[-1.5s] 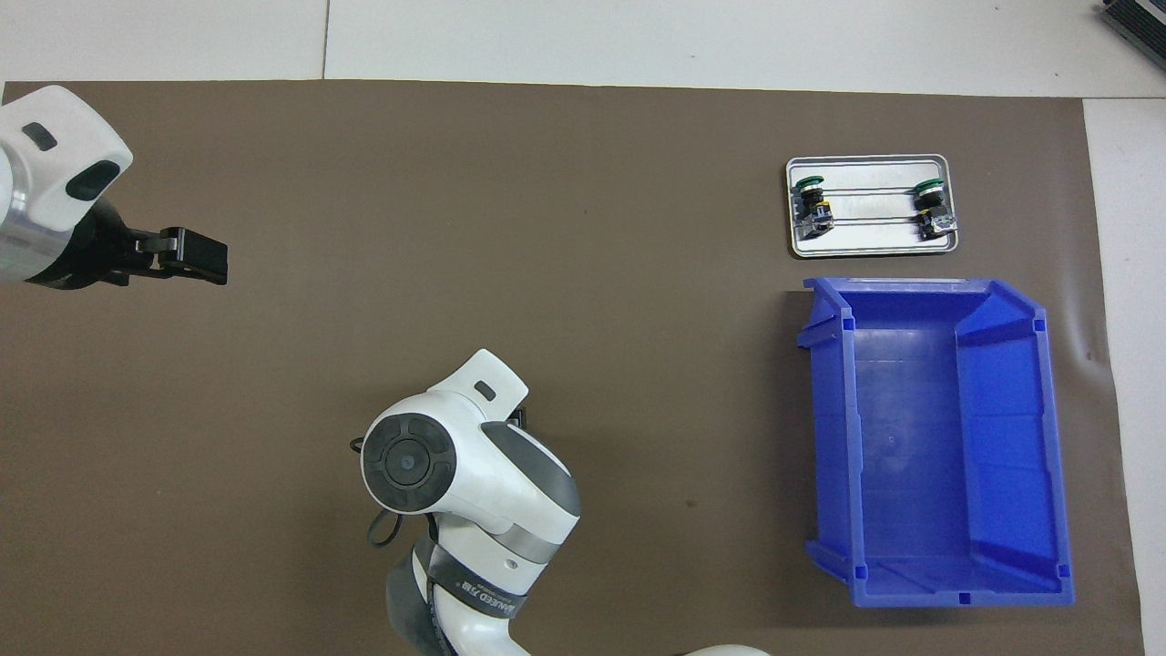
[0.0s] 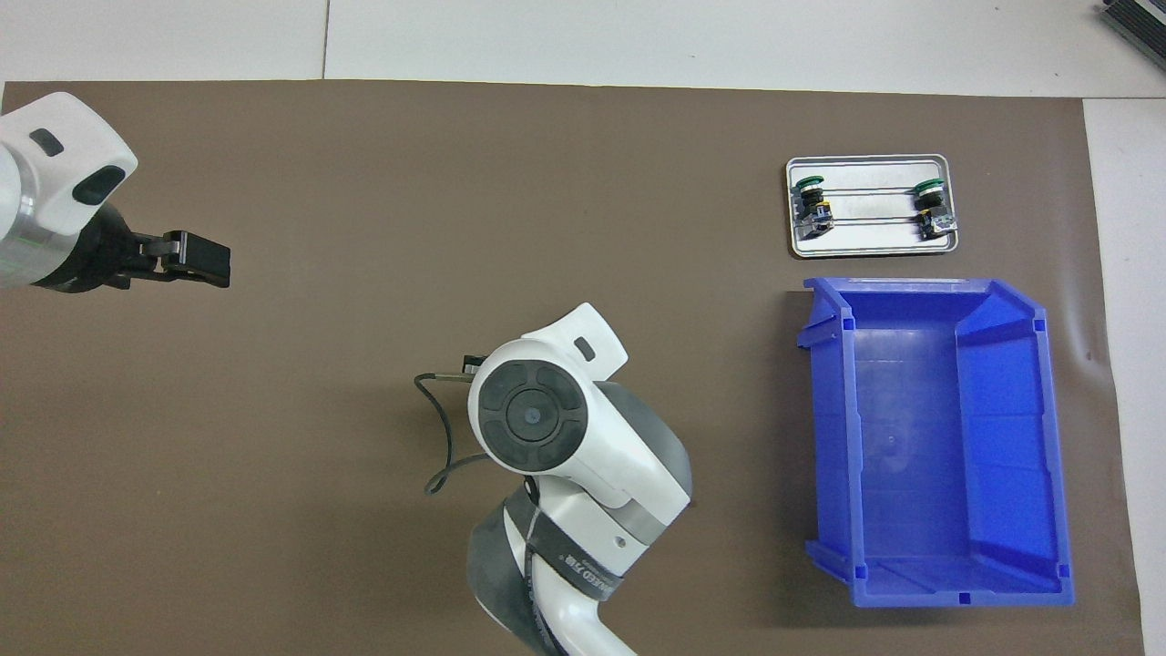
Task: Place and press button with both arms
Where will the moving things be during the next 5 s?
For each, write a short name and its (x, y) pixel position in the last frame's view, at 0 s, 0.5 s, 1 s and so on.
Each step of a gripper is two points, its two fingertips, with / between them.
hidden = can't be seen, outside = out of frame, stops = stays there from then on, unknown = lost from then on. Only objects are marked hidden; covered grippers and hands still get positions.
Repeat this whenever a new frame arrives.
green push button: hidden (736, 328) (830, 316) (903, 322) (919, 330) (907, 334) stops
robot's right gripper: (569, 367)/(542, 361) (726, 325)/(698, 317) (850, 302)/(821, 295) (934, 309)/(905, 306) (929, 322)/(903, 320) (903, 329)/(880, 328) (915, 328)/(871, 328) (972, 320)/(901, 318) (1061, 295)/(975, 290) (1109, 286)/(1015, 280) (1100, 288)/(1007, 281)

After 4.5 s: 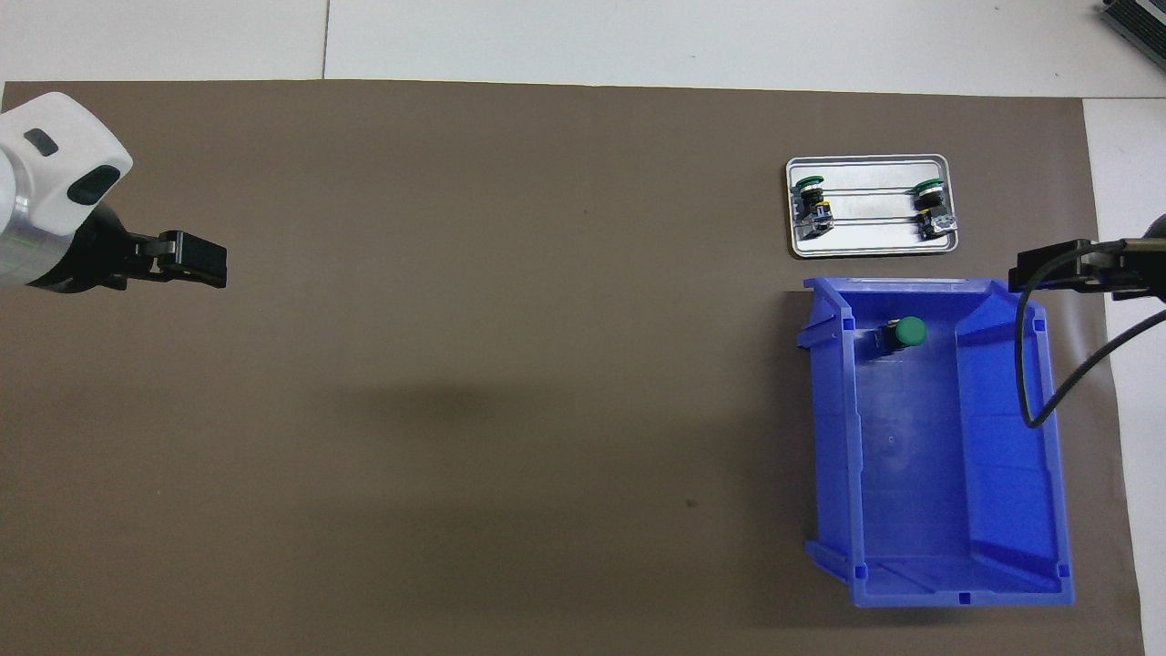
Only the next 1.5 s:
robot's right gripper: (1109, 286)/(1015, 279) (1099, 288)/(1007, 281) (1094, 291)/(1002, 285) (1077, 290)/(985, 287)

